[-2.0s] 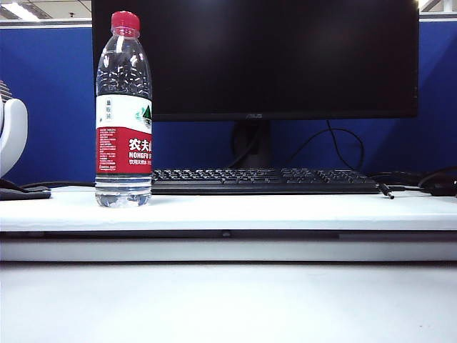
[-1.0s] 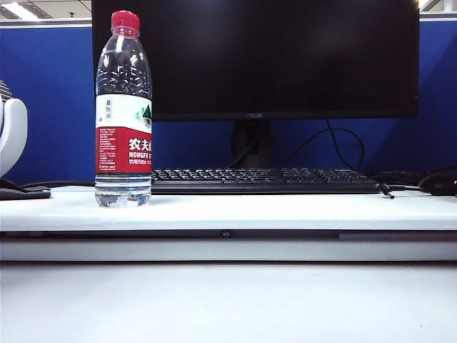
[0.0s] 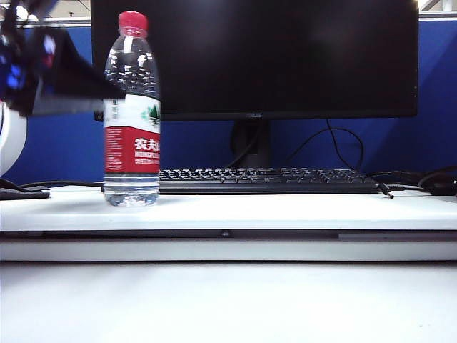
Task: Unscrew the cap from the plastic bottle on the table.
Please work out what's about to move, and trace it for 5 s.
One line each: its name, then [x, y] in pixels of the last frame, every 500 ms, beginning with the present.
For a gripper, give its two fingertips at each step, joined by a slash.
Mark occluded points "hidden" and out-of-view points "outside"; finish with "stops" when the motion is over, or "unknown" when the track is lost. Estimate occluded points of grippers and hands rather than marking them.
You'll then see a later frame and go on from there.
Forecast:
clear plastic water bottle with red and white label: [132, 115] [144, 116] [180, 114] [207, 114] [210, 113] [214, 112] stops
red bottle cap: [133, 21] [144, 23] [181, 20] [208, 17] [211, 17] [215, 14] stops
robot's left gripper: [102, 104]/[123, 94] [123, 124]/[146, 115] [166, 137]/[189, 130] [191, 115]/[224, 105] [207, 112]/[239, 99] [231, 131]/[263, 122] [229, 133]/[262, 126] [232, 131]/[260, 126] [235, 128]/[258, 127] stops
robot's right gripper: outside outside outside outside outside outside outside/[317, 8] outside/[272, 9] outside/[265, 22] outside/[231, 21] [189, 2]/[232, 25]

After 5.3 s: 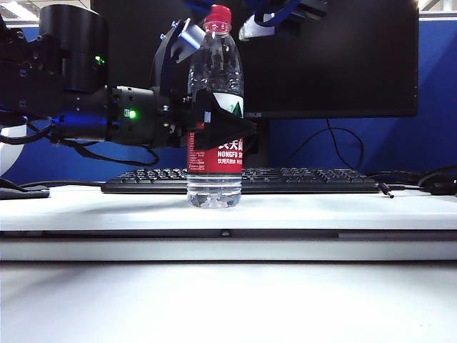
red bottle cap: [217, 14] [218, 14] [218, 15] [217, 11] [218, 5] [222, 3] [220, 9] stops
robot's right gripper: [189, 13]/[235, 30] [197, 12]/[224, 22] [194, 14]/[214, 23] outside/[212, 14] outside/[191, 6] outside/[197, 7] outside/[236, 6] [191, 3]/[230, 14] [199, 10]/[225, 17] [190, 11]/[211, 18] outside/[211, 14]

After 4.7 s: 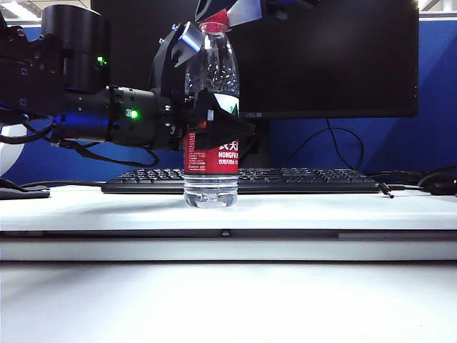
clear plastic water bottle with red and white label: [212, 112] [219, 110] [219, 109] [219, 110] [217, 111] [218, 110] [218, 111] [218, 110] [224, 109] stops
red bottle cap: [214, 14] [220, 7] [219, 4] [221, 7] [219, 9] [223, 9] [222, 9] [221, 9] [230, 3] [226, 2] [226, 1]
robot's left gripper: [237, 133]/[260, 131] [242, 130]/[264, 129] [243, 129]/[264, 128] [241, 131]/[263, 130] [240, 132]/[263, 130] [243, 132]/[264, 129] [243, 132]/[264, 129] [243, 132]/[265, 129] [246, 130]/[267, 128] [247, 128]/[267, 126] [251, 127]/[270, 125]
robot's right gripper: [189, 11]/[208, 20] outside/[211, 7] outside/[209, 4] outside/[223, 13] outside [201, 0]/[236, 10] [203, 2]/[225, 8] [205, 2]/[223, 11] outside/[221, 4] outside outside

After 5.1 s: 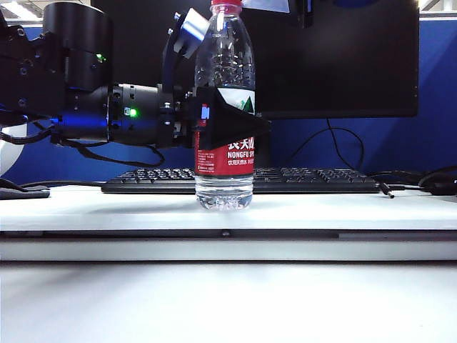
clear plastic water bottle with red and white label: [225, 106] [221, 109] [218, 110] [217, 110] [217, 110] [216, 111] [215, 111] [214, 111] [218, 111] [219, 110] [215, 112]
red bottle cap: [226, 1] [224, 4] [221, 8] [221, 9] [221, 9] [218, 10] [216, 10] [204, 15] [131, 72] [112, 186] [134, 266]
robot's left gripper: [251, 127]/[270, 125] [244, 131]/[265, 128] [242, 131]/[263, 128] [242, 132]/[264, 128] [242, 132]/[264, 128] [241, 132]/[263, 128] [239, 134]/[261, 129] [243, 133]/[264, 128] [245, 132]/[266, 127] [244, 132]/[265, 128] [231, 134]/[256, 131]
robot's right gripper: outside outside/[233, 26] outside/[220, 6] outside/[237, 1] outside/[231, 4] [195, 5]/[219, 12] [187, 5]/[209, 12] outside/[210, 14] [212, 1]/[223, 16] outside/[230, 15] outside/[260, 2]

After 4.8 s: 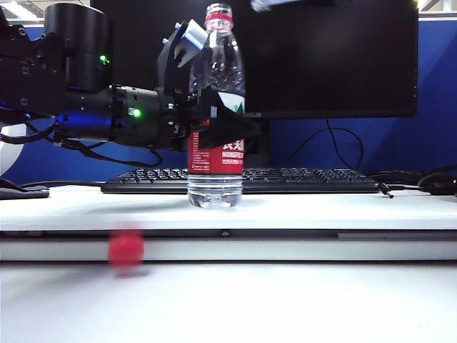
clear plastic water bottle with red and white label: [217, 111] [211, 113] [209, 113] stops
red bottle cap: [126, 249] [147, 294] [154, 307] stops
robot's left gripper: [239, 133]/[262, 129] [228, 134]/[253, 132] [228, 134]/[253, 132] [228, 134]/[254, 132] [222, 129]/[259, 126] [222, 107]/[259, 102] [205, 49]/[242, 36] outside outside outside outside
robot's right gripper: outside [265, 9]/[266, 10] [267, 6]/[268, 7] [267, 6]/[268, 6] [267, 6]/[268, 6] [267, 5]/[268, 6] [265, 3]/[266, 4] outside outside outside outside

